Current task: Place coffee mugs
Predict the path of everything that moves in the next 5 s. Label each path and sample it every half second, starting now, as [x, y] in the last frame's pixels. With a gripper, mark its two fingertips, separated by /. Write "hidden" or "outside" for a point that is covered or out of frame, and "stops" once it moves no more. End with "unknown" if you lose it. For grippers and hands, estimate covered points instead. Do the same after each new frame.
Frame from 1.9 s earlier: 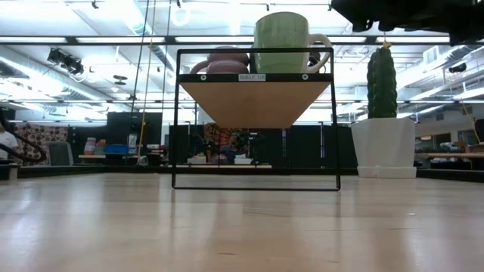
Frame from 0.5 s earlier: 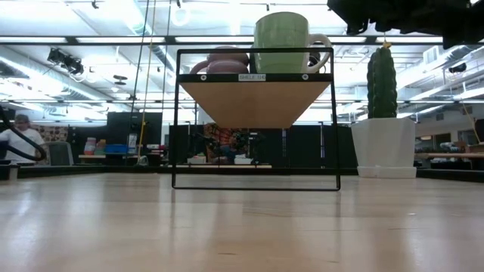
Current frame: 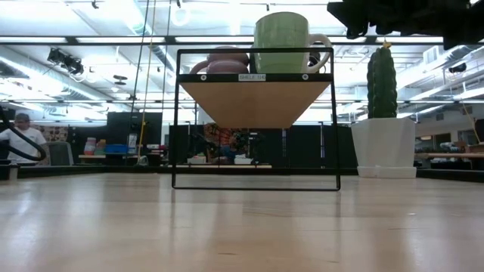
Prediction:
purple mug with white handle: hidden hidden hidden hidden [11, 129] [23, 132] [30, 134] [34, 135] stops
robot's left gripper: outside outside outside outside [53, 99]/[50, 99] [84, 100]/[76, 100] [94, 99]/[72, 100] [103, 88]/[75, 85] [86, 54]/[69, 40] outside outside

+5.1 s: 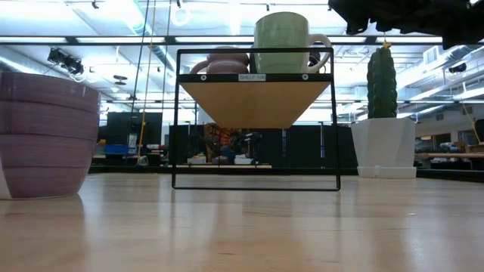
purple mug with white handle: [36, 135] [36, 135] [36, 135] [42, 135] [51, 121] [66, 95] [85, 62] [109, 44] [138, 37] [166, 33] [192, 38]
robot's left gripper: outside outside outside outside outside [20, 90]/[16, 89] [52, 61]/[48, 59] [72, 35]/[67, 32] [103, 25]/[100, 22] [145, 33]/[142, 32] [171, 40]/[169, 39]
robot's right gripper: outside outside outside outside outside/[330, 6] outside/[335, 10] outside/[335, 14] [336, 2]/[325, 15] [333, 23]/[325, 32] [329, 27]/[323, 35] [329, 28]/[323, 36]

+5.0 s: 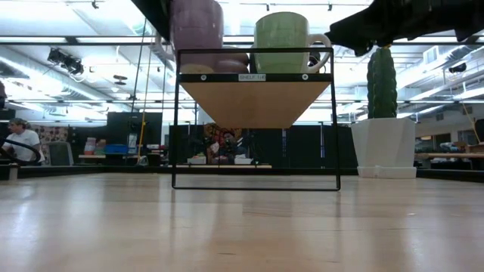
purple mug with white handle: [192, 38] [208, 38] [221, 40] [221, 48] stops
robot's left gripper: [171, 40]/[169, 39] [189, 50]/[187, 48] [199, 48]/[197, 46] [195, 58]/[194, 56] [197, 61]/[191, 54] [195, 43]/[187, 33] [178, 34]/[173, 25] [161, 41]/[157, 31] [152, 58]/[148, 48] [139, 60]/[133, 50] [134, 59]/[128, 50]
robot's right gripper: [329, 28]/[323, 36] [328, 31]/[323, 38] [329, 31]/[323, 38] [329, 28]/[323, 36] [330, 27]/[324, 34] [331, 29]/[324, 36] [335, 30]/[328, 37] [344, 20]/[337, 28] [360, 14]/[353, 23] [377, 16]/[372, 26] [373, 42]/[371, 51]

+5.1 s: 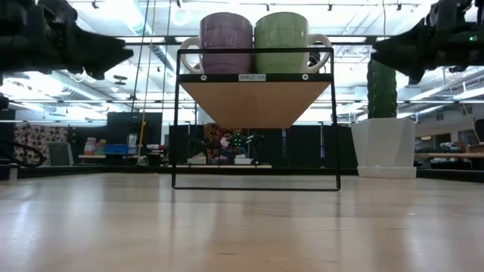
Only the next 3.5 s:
robot's left gripper: [133, 54]/[126, 46] [129, 45]/[123, 38] [128, 39]/[123, 31] stops

